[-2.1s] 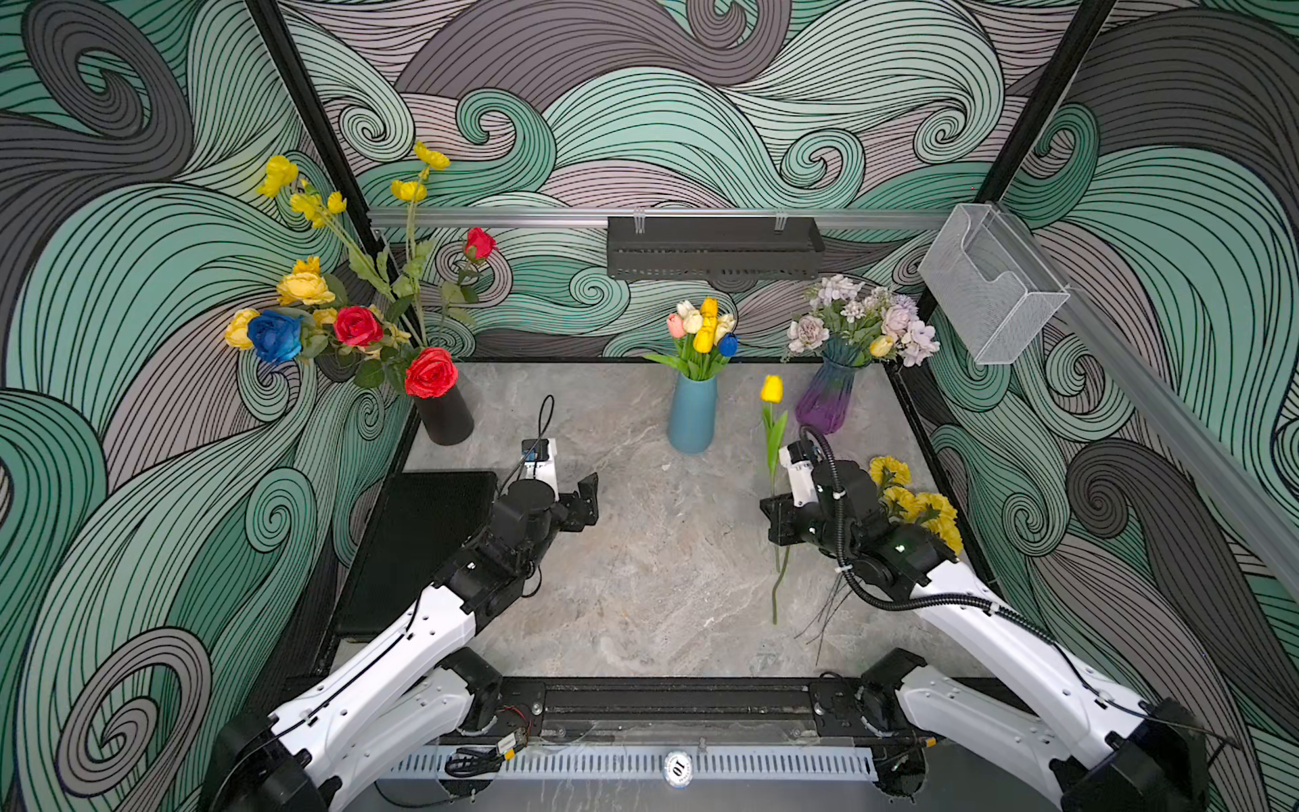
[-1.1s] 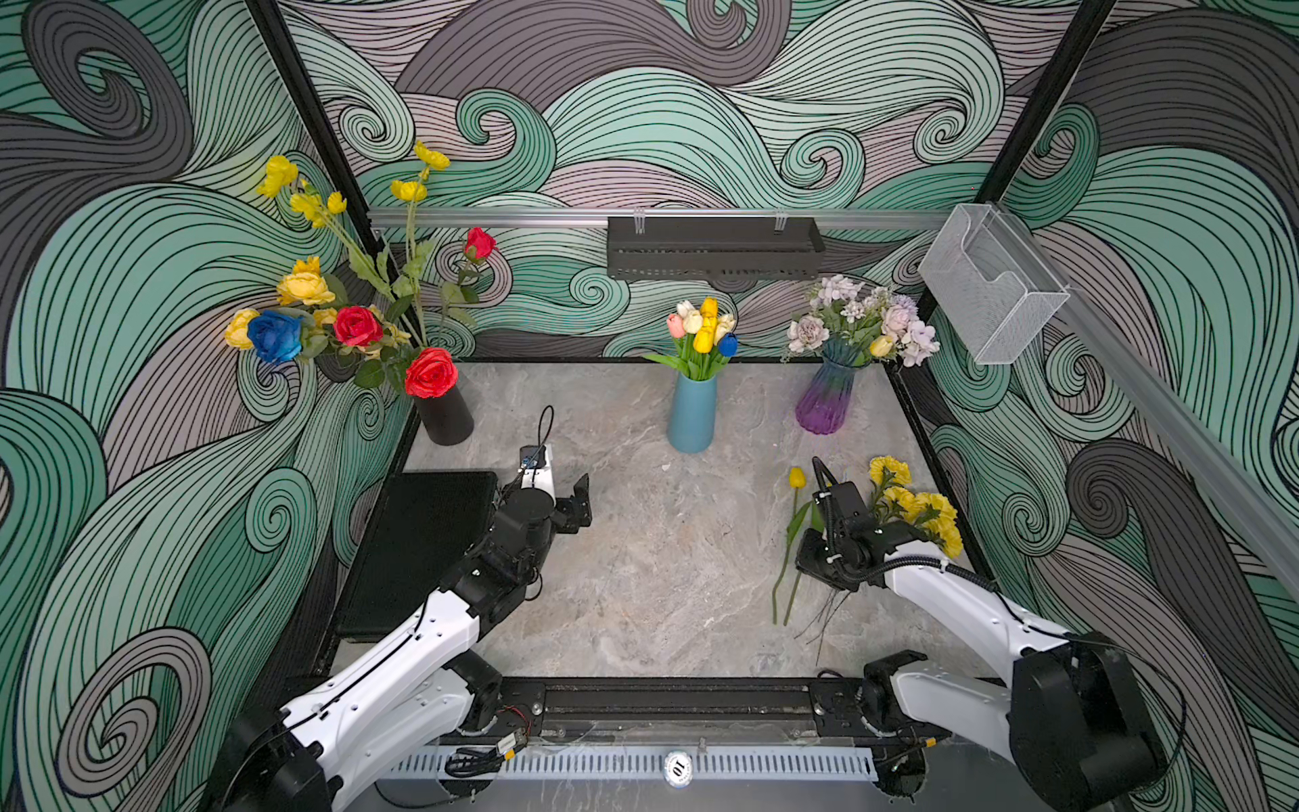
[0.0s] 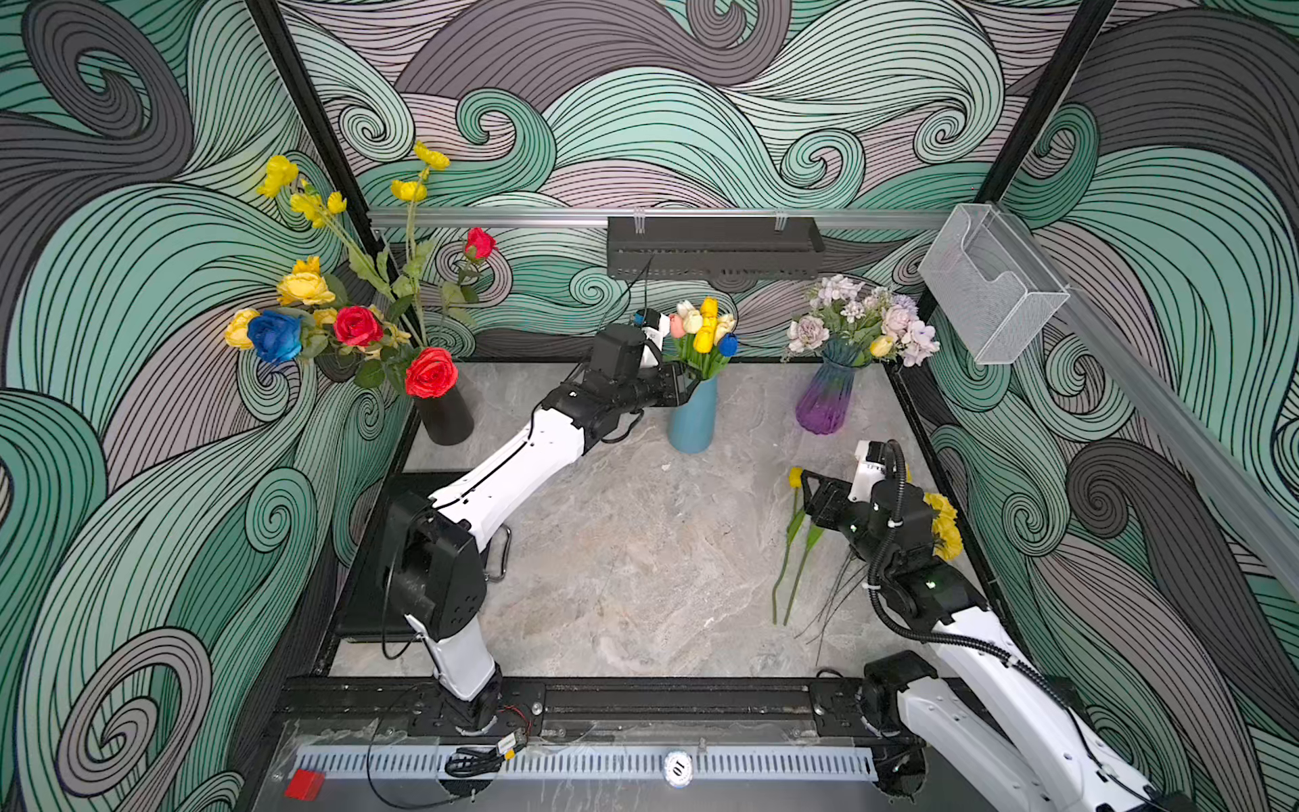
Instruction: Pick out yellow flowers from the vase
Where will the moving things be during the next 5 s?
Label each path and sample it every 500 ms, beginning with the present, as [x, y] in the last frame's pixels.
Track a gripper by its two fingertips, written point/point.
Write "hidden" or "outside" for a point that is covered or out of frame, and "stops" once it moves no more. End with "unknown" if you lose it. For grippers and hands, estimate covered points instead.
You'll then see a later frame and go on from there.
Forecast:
yellow tulip: [700, 371] [700, 371] [700, 371] [700, 369] [700, 367] [700, 364] [696, 357] [689, 351] [666, 355] [678, 410] [686, 435]
robot's left gripper: [683, 376]/[699, 375] [695, 362]/[707, 360] [692, 362]/[698, 362] [694, 363]/[702, 363] [698, 357]/[703, 358] [698, 354]/[700, 355] [696, 342]/[698, 342] [686, 334]/[688, 335] [659, 340]/[661, 341] [672, 393]/[673, 394] [682, 410]/[683, 410]
robot's right gripper: [804, 473]/[830, 481] [800, 472]/[826, 477] [797, 477]/[823, 483] [794, 478]/[820, 484] [790, 479]/[816, 484] [787, 480]/[813, 485] [785, 478]/[810, 483] [776, 466]/[800, 465] [730, 454]/[753, 438] [698, 454]/[714, 434] [687, 473]/[691, 467]

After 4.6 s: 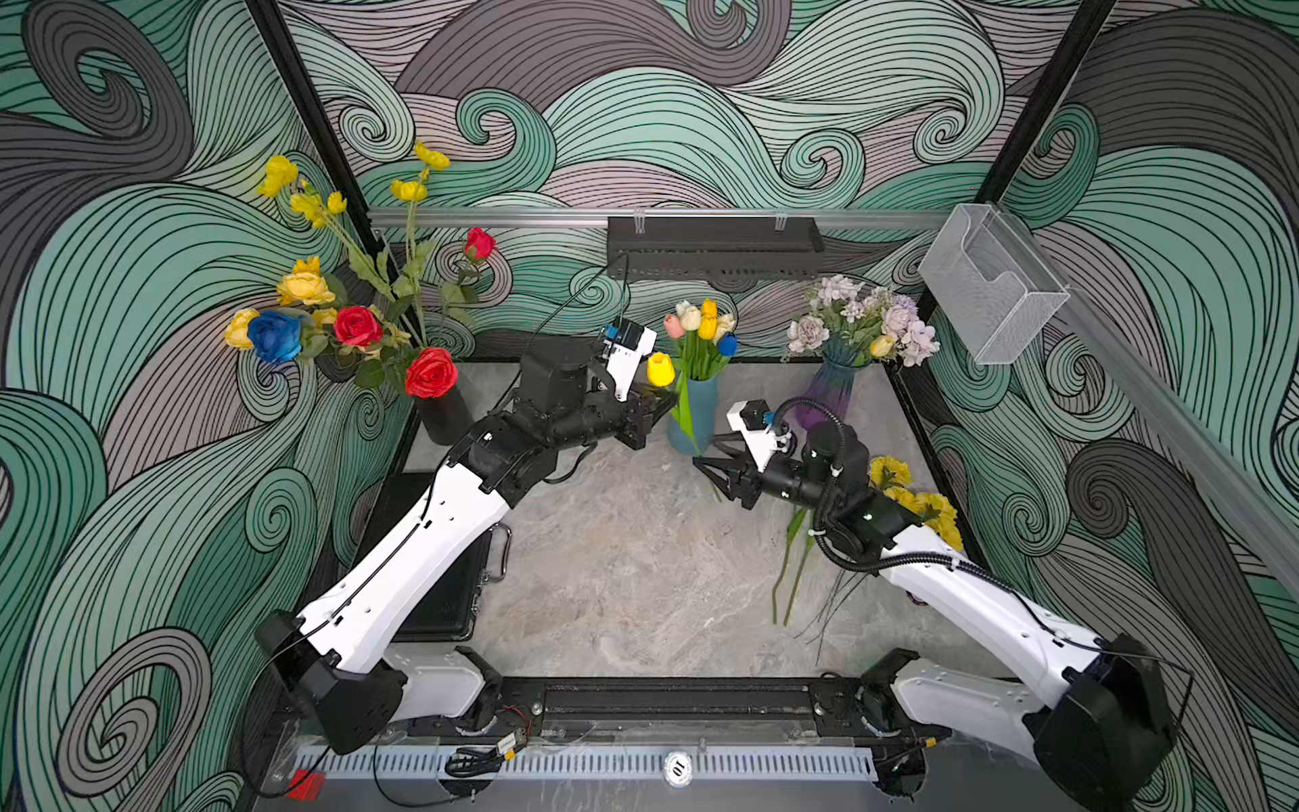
yellow tulip: [682, 424] [687, 438] [729, 463] [779, 492] [804, 522] [788, 541] stops
robot's left gripper: [675, 399]/[676, 399] [682, 412]/[683, 413] [648, 419]/[670, 427] [555, 431]/[600, 430] [545, 431]/[591, 425] [550, 432]/[596, 427] [630, 386]/[656, 387] [683, 365]/[695, 367] [694, 355]/[703, 356] [700, 342]/[706, 343] [704, 344]/[711, 345]
robot's right gripper: [693, 462]/[707, 442] [688, 472]/[690, 469] [696, 471]/[697, 470] [764, 514]/[766, 514] [795, 547]/[797, 548] [795, 555]/[810, 562] [803, 526]/[827, 534] [797, 501]/[821, 505] stops

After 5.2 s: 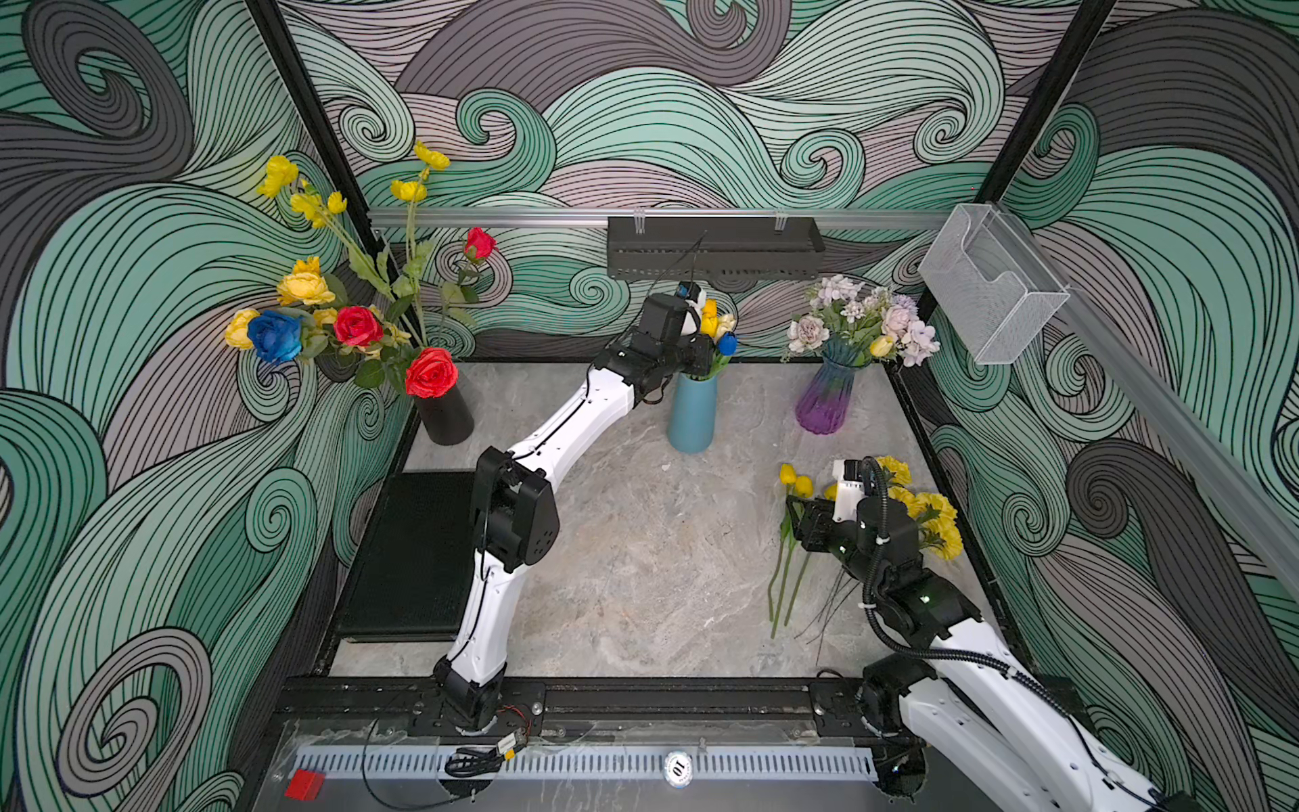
yellow tulip: [702, 361] [702, 361] [701, 359] [700, 357] [698, 350] [695, 352] [692, 367] [694, 363] [698, 354] [698, 344] [684, 330]
orange-yellow tulip: [704, 347] [704, 347] [704, 347] [704, 347] [704, 347] [706, 350] [710, 363] [721, 380] [722, 366] [723, 355] [723, 355]
robot's left gripper: [705, 345]/[715, 347] [707, 344]/[709, 345] [708, 347]/[709, 347] [704, 345]/[705, 345] [699, 340]/[700, 340] [700, 331]/[700, 331] [691, 359]/[692, 359] [691, 350]/[692, 350] [698, 336]/[699, 336] [692, 322]/[693, 323] [688, 305]/[688, 305]

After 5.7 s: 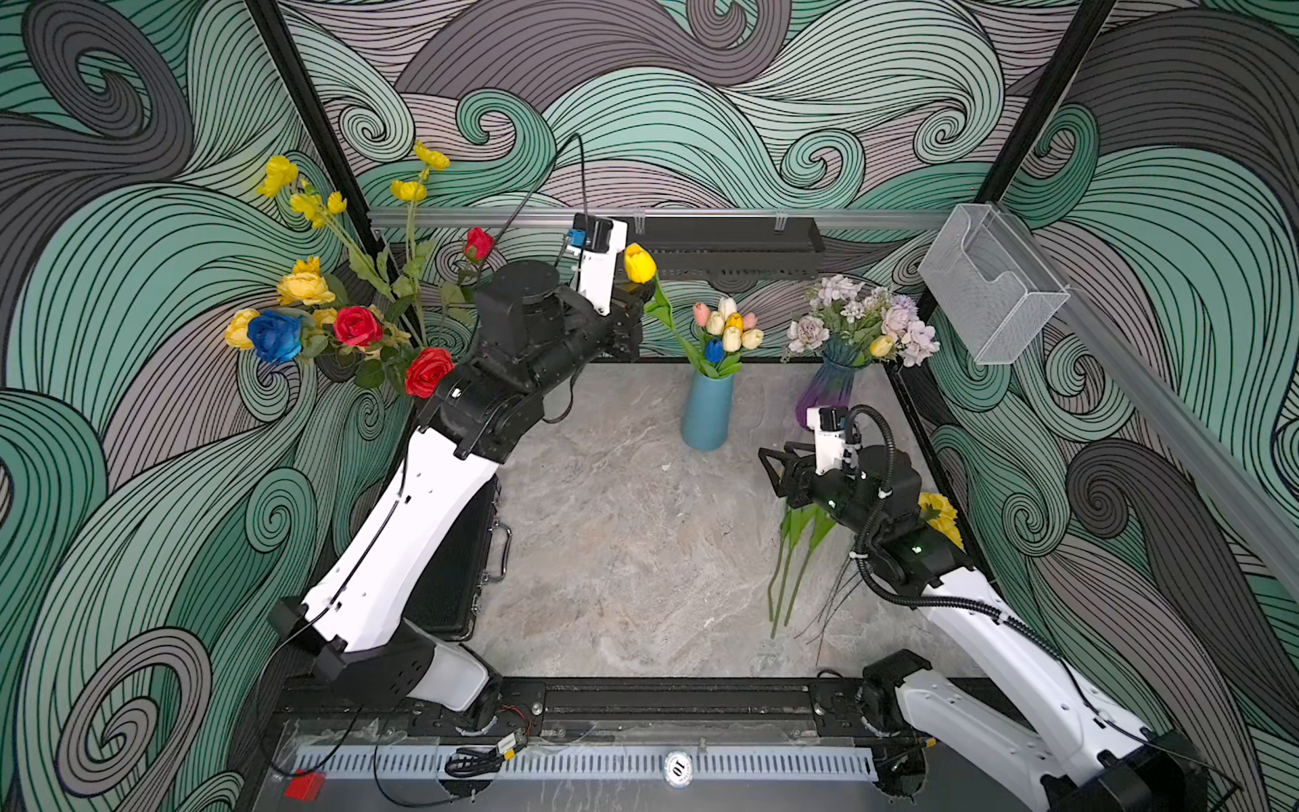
yellow tulip: [666, 311] [655, 354] [702, 408] [717, 423] [761, 485] [806, 548] stops
robot's left gripper: [651, 287]/[652, 288] [654, 346]/[655, 346] [694, 386]/[694, 387] [650, 387]/[671, 399] [584, 379]/[619, 384] [592, 383]/[628, 389] [614, 372]/[647, 378] [676, 349]/[698, 353] [754, 353]/[774, 356] [735, 345]/[756, 347] [720, 335]/[733, 337]
robot's right gripper: [759, 451]/[783, 445] [716, 455]/[734, 431] [706, 463]/[710, 456] [718, 463]/[719, 462] [791, 537]/[794, 537] [798, 564]/[807, 569] [793, 546]/[815, 556] [795, 501]/[819, 508] stops

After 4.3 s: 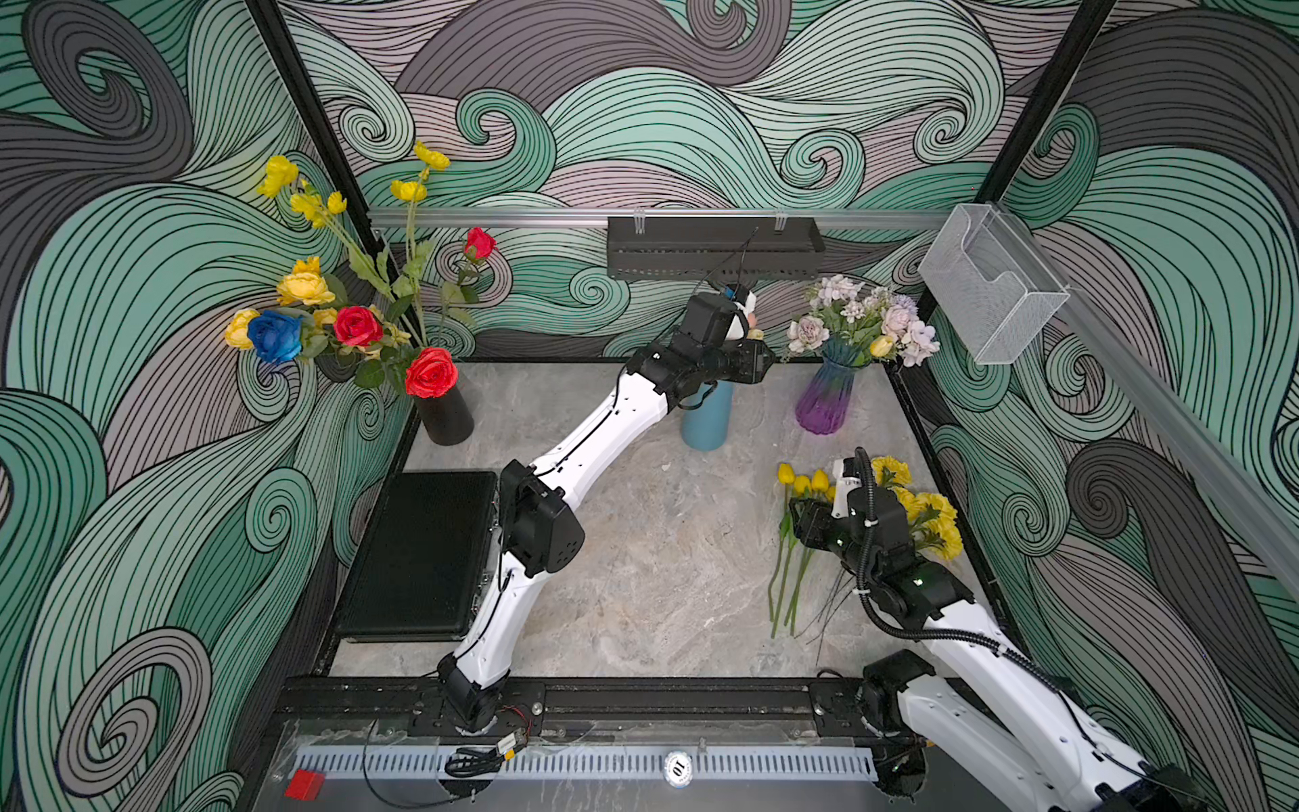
robot's left gripper: [751, 354]/[772, 356] [724, 338]/[739, 340] [721, 336]/[730, 337] [729, 339]/[736, 341] [726, 331]/[739, 333] [736, 343]/[744, 344] [731, 349]/[739, 350] [728, 337]/[735, 338] stops

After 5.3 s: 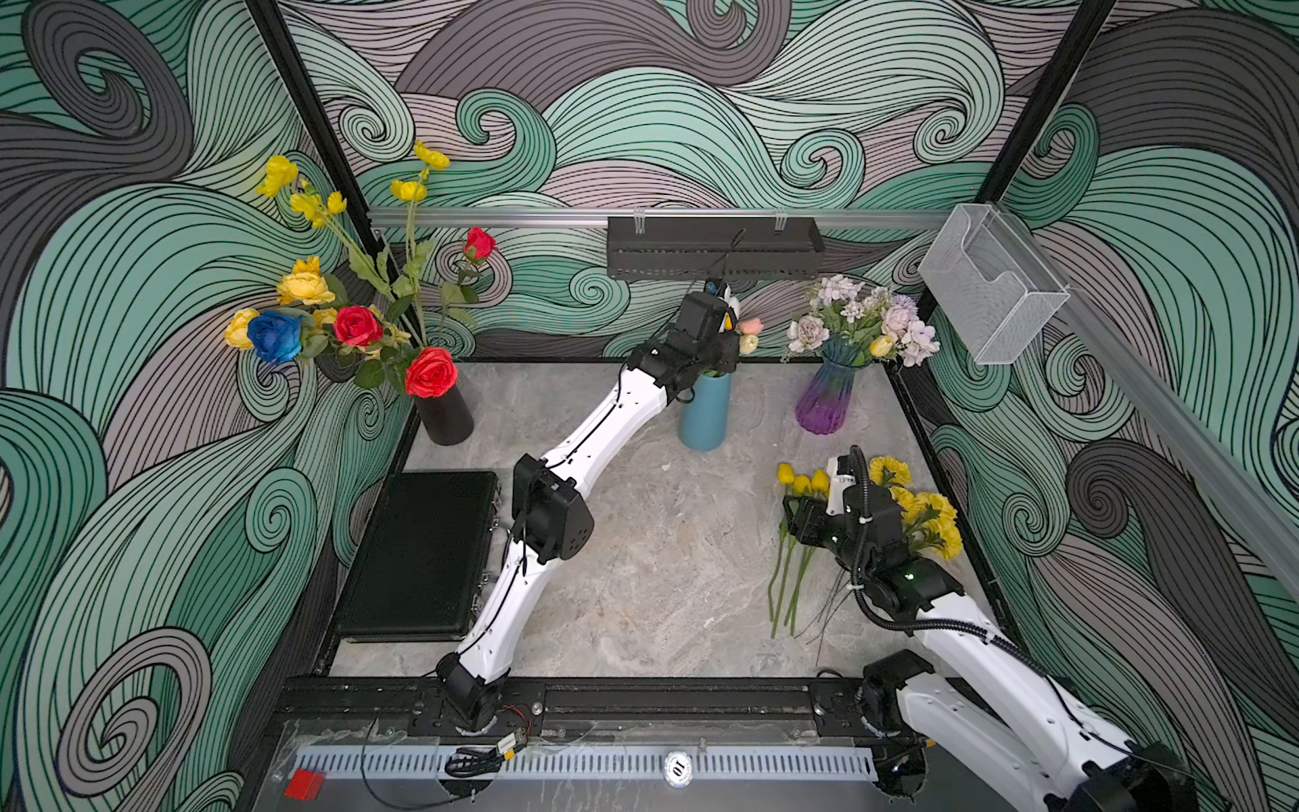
orange-yellow tulip: [721, 357] [721, 359] [721, 361] [721, 361] [718, 361] [718, 363] [718, 364] [717, 358] [717, 344] [712, 323] [708, 307]
robot's left gripper: [719, 338]/[727, 340] [714, 341]/[720, 342] [714, 340]/[723, 342] [719, 338]/[721, 339] [723, 344]/[724, 345] [725, 354]/[727, 355] [722, 353]/[726, 355] [722, 344]/[725, 345] [725, 325]/[727, 326] [717, 296]/[718, 297] [709, 296]/[710, 297]
robot's right gripper: [785, 499]/[812, 505] [785, 499]/[811, 505] [783, 500]/[809, 506] [782, 501]/[808, 506] [782, 501]/[808, 507] [782, 501]/[808, 506] [782, 501]/[808, 506] [781, 501]/[808, 507] [778, 494]/[804, 497] [762, 454]/[785, 452] [726, 410]/[750, 392]

